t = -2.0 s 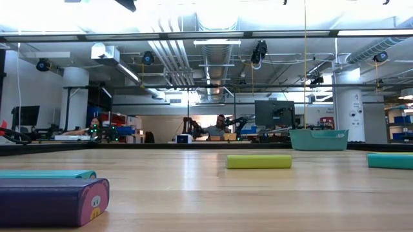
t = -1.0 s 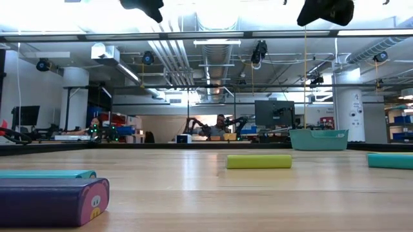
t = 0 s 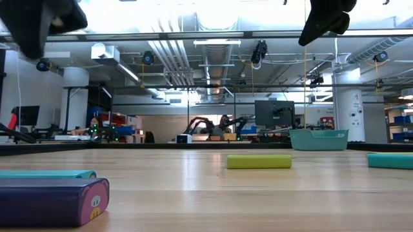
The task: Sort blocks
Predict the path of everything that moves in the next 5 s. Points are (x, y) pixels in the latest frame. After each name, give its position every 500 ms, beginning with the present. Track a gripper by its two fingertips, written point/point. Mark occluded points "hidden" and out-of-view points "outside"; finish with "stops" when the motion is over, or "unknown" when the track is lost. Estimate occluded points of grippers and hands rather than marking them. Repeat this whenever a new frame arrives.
teal animal block: (44, 181) (44, 181) (44, 181) (44, 181) (44, 181) (45, 181) (45, 181) (47, 179) (50, 126) hidden hidden
left gripper: (31, 57)/(37, 55) (17, 113)/(23, 110) (3, 169)/(9, 166) (0, 186)/(15, 181) (2, 189)/(19, 184) (5, 189)/(21, 185) (4, 189)/(21, 185) (2, 188)/(17, 183) (0, 128)/(19, 125) outside outside
right gripper: (300, 44)/(304, 45) (300, 44)/(304, 45) (299, 44)/(303, 45) (300, 46)/(304, 47) (301, 48)/(305, 49) (300, 48)/(304, 49) (300, 48)/(304, 49) (300, 48)/(304, 49) (295, 49)/(299, 50) (291, 51)/(295, 52) (288, 50)/(292, 51)

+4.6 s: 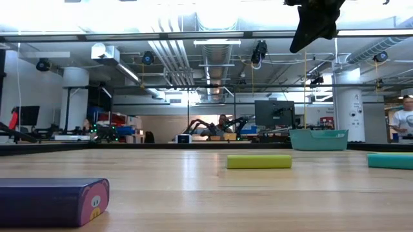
left gripper: outside outside outside outside outside outside (63, 87)/(66, 84) (73, 86)/(77, 83) (70, 78)/(74, 74) (57, 67)/(61, 64) outside
right gripper: (290, 52)/(294, 52) (288, 50)/(292, 51) (286, 48)/(290, 49) (283, 46)/(287, 48) (281, 45)/(285, 47) (245, 35)/(268, 43) (200, 22)/(247, 39) (159, 12)/(221, 35) (113, 14)/(201, 36) (67, 39)/(180, 54) (41, 120)/(134, 122)

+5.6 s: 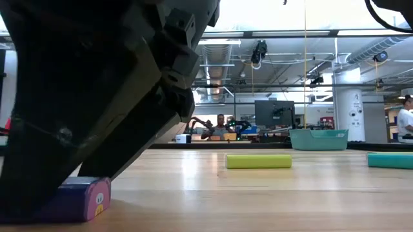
purple pig block: (52, 200) (56, 175) (90, 143) (170, 100) (239, 68) (290, 90) (325, 117) (321, 121) hidden hidden hidden
left gripper: outside outside outside outside (101, 39)/(99, 37) (141, 24)/(139, 34) (165, 31)/(161, 36) (172, 36)/(167, 40) (173, 41)/(168, 45) (170, 48)/(166, 49) (167, 55)/(164, 54)
right gripper: (10, 217)/(79, 204) (49, 189)/(93, 179) (102, 153)/(128, 146) (177, 105)/(192, 101) (242, 68)/(250, 66) (290, 91)/(297, 88) (325, 119)/(333, 116) (319, 122)/(328, 121) (314, 121)/(325, 120) (292, 80)/(319, 82) (270, 40)/(312, 44)

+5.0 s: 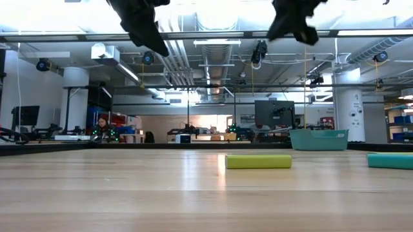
yellow-green block: (259, 162) (259, 162) (259, 162) (259, 162) (259, 162) (260, 162) (257, 157) (254, 131) (261, 88) (265, 59) (317, 70)
left gripper: (167, 55)/(164, 54) (191, 58)/(188, 57) (214, 64)/(210, 66) (235, 88)/(229, 93) (247, 123)/(243, 122) (252, 159)/(252, 148) (252, 164)/(251, 156) (248, 136)/(247, 131) (258, 91)/(255, 89) (264, 64)/(259, 64) (262, 65)/(256, 72)
right gripper: (270, 40)/(312, 44) (314, 34)/(346, 36) (339, 34)/(366, 37) (341, 48)/(363, 53) (340, 59)/(363, 62) (333, 60)/(362, 61) (327, 60)/(356, 58) (314, 58)/(339, 57) (280, 52)/(300, 66) (262, 50)/(272, 65) (317, 61)/(328, 68)

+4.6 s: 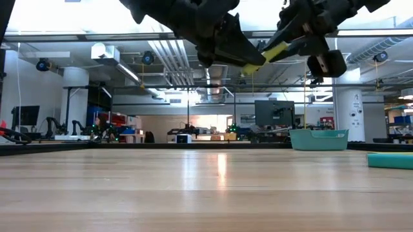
yellow-green block: (265, 58) (330, 73) hidden hidden hidden hidden hidden hidden hidden hidden hidden
teal animal block: (395, 161) (395, 161) (395, 161) (395, 161) (395, 161) (395, 161) (395, 161) (394, 162) (356, 109) (309, 42) (305, 3)
left gripper: (264, 64)/(259, 64) (261, 66)/(255, 74) (246, 87)/(239, 92) (244, 90)/(236, 96) (236, 90)/(229, 96) (225, 67)/(220, 75) (201, 68)/(198, 75) (196, 69)/(193, 76) (204, 52)/(188, 61) (214, 32)/(182, 41) (216, 0)/(188, 8)
right gripper: (264, 50)/(270, 62) (330, 63)/(343, 70) outside outside outside (383, 97)/(398, 89) (404, 132)/(410, 129) (409, 157)/(412, 160) (369, 106)/(376, 106) (320, 38)/(330, 32) (310, 0)/(321, 0)

